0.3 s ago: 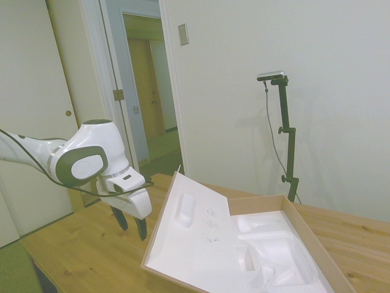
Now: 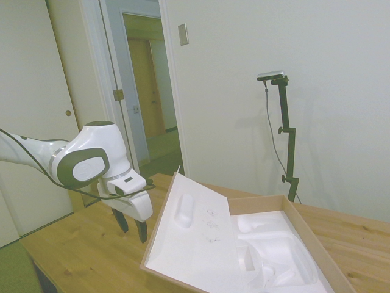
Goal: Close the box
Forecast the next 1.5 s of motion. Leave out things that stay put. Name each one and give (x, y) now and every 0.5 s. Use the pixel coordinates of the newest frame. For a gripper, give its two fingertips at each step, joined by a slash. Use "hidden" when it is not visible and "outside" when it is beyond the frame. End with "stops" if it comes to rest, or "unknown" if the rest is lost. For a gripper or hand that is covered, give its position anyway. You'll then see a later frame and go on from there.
cardboard box lid: (194, 240) (194, 240) (227, 219) (289, 248)
gripper: (145, 241)/(128, 231) (158, 225)/(142, 210) (206, 182)/(187, 166) (254, 194)/(229, 173)

